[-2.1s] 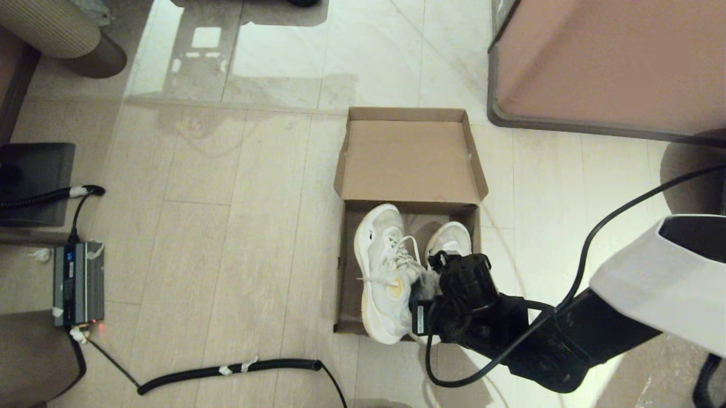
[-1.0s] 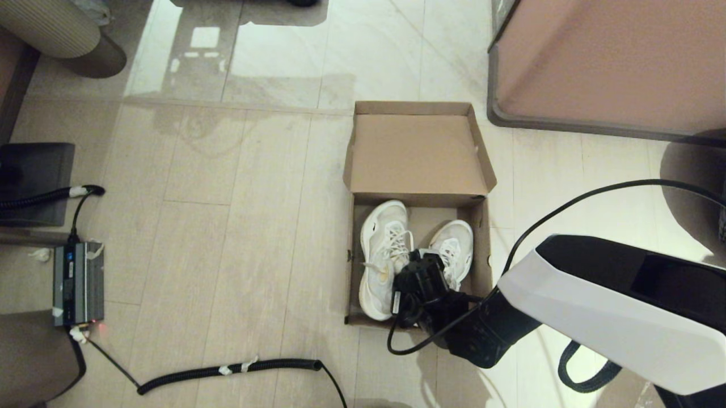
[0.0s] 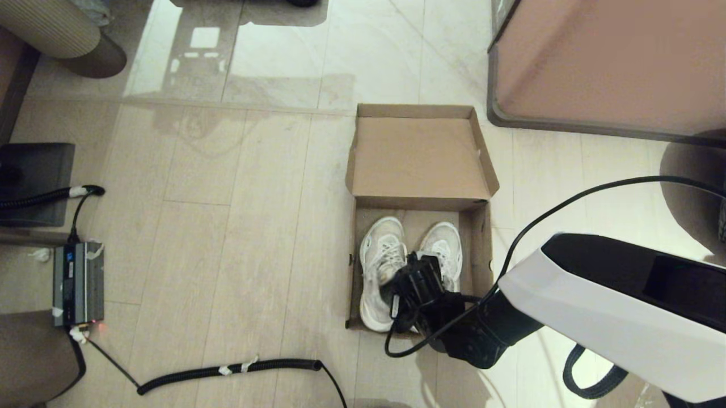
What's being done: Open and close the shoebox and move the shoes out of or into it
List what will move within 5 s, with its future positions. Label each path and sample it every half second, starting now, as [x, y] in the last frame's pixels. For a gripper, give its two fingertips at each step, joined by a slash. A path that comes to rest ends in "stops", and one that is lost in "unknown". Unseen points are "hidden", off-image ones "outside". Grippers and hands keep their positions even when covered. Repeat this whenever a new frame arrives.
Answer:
brown cardboard shoebox: [421, 221] [421, 223] [421, 223] [421, 223] [421, 223] [421, 227] [421, 246] stops
white sneaker: [383, 273] [383, 265] [383, 265] [383, 265] [383, 265] [383, 268] [379, 283] [376, 287] stops
white sneaker: [433, 274] [432, 271] [432, 271] [432, 271] [432, 271] [431, 275] [425, 293] stops
robot's right gripper: [397, 294]/[419, 296] [396, 303]/[434, 306] [405, 286]/[448, 294] [408, 265]/[428, 269] [417, 259]/[419, 260] [420, 267]/[421, 267] [414, 299]/[416, 300] [412, 282]/[414, 282] [390, 274]/[391, 275] [371, 286]/[372, 286] [381, 314]/[382, 314]

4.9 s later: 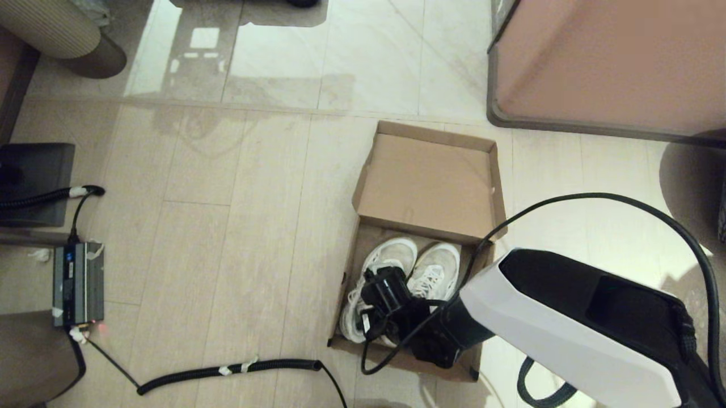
white sneaker: [423, 295] [424, 295] [429, 298] [438, 301] stops
robot's right gripper: [376, 309]/[378, 309] [408, 316]/[410, 316] [437, 307]/[439, 307] [448, 315]/[458, 313] [425, 305]/[461, 302] [384, 279]/[404, 277] [367, 286]/[369, 286] [363, 311]/[364, 310] [380, 332]/[381, 332] [390, 334]/[391, 334] [437, 310]/[438, 310]

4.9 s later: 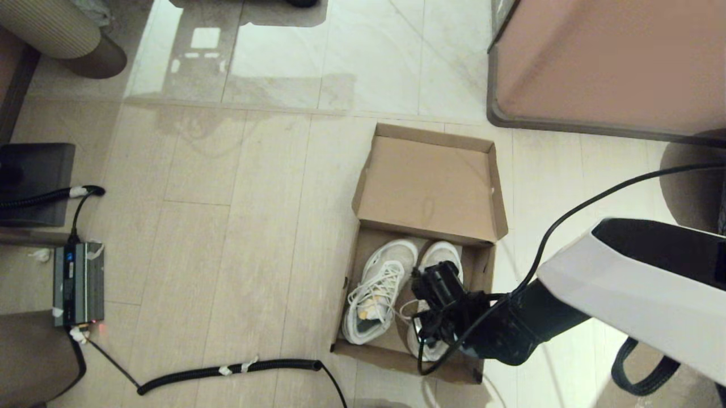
robot's left gripper: outside outside outside outside outside outside outside [137, 366]/[139, 367] [172, 368]/[173, 368] [158, 387]/[159, 387] [157, 370]/[159, 370]
robot's right gripper: [429, 315]/[431, 314] [461, 286]/[463, 286] [475, 298]/[477, 298] [485, 284]/[487, 284] [456, 276]/[457, 275] [462, 286]/[464, 286] [539, 271]/[540, 271] [588, 267]/[589, 267] [612, 276]/[614, 276] [604, 282]/[605, 281] [596, 292]/[597, 291]

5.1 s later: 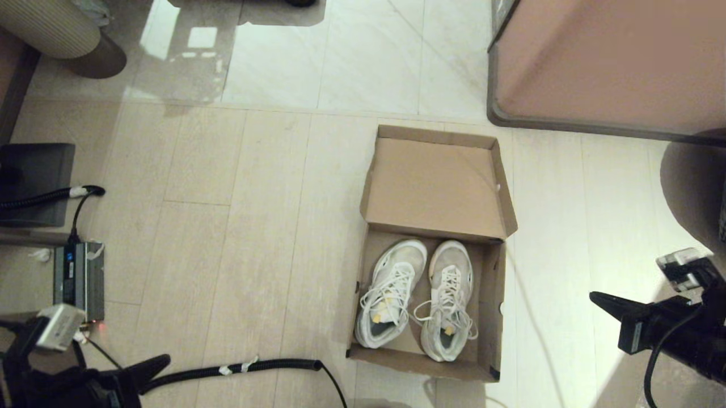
robot's left gripper: [157, 364]/[159, 364] [188, 293]/[190, 293] [279, 246]/[280, 246] [317, 224]/[318, 223] [332, 214]/[333, 214] [342, 212]/[343, 211] stops
robot's right gripper: [593, 292]/[595, 291] [572, 275]/[573, 275] [550, 271]/[551, 271] [538, 245]/[539, 246] [526, 222]/[527, 223] [509, 210]/[510, 210] [503, 208]/[503, 209] [502, 211]/[502, 212] [490, 197]/[490, 198] [490, 187]/[490, 188] [492, 188]/[491, 189]

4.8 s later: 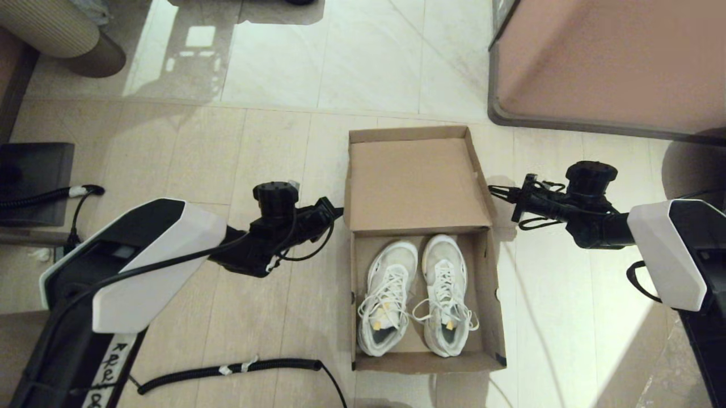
brown cardboard shoebox: [422, 253] [422, 252] [424, 248] [433, 224] [441, 221] [446, 222] [450, 223] [450, 225] [450, 230] [450, 251] [449, 273]
robot's left gripper: [344, 215]/[345, 215] [347, 215]/[347, 214] [351, 215]/[351, 214] [357, 212]/[358, 211] [358, 197]/[359, 196] [360, 185]/[361, 185] [345, 164]/[346, 163] [337, 151]/[338, 150] [343, 148]/[344, 147] [357, 155]/[358, 154] [370, 149]/[371, 149]
robot's right gripper: [490, 186]/[490, 187] [484, 193]/[484, 194] [474, 195]/[473, 196] [476, 185]/[475, 186] [489, 173]/[488, 175] [503, 159]/[502, 160] [518, 147]/[517, 148] [513, 145]/[512, 147] [518, 147]/[517, 149] [535, 150]/[534, 152] [566, 168]/[565, 171]

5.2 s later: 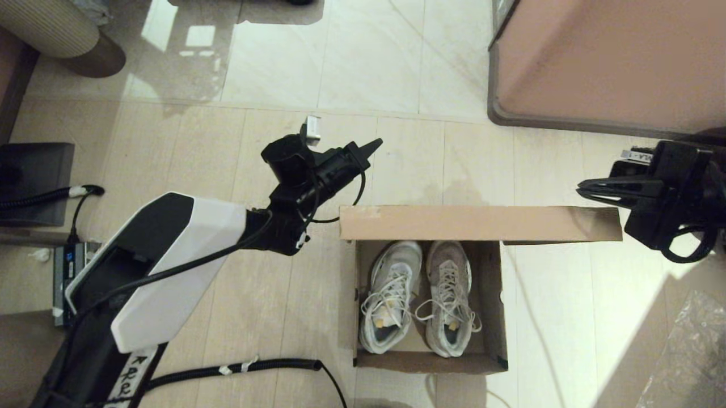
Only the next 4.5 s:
brown cardboard shoebox: [449, 280] [450, 302] [433, 303] stops
robot's left gripper: [381, 147]/[381, 147] [408, 215]/[409, 214] [398, 258]/[399, 259] [206, 271]/[207, 271] [90, 385]/[93, 386] outside stops
robot's right gripper: [584, 184]/[583, 187] [634, 251]/[633, 255] outside outside outside outside outside outside outside outside

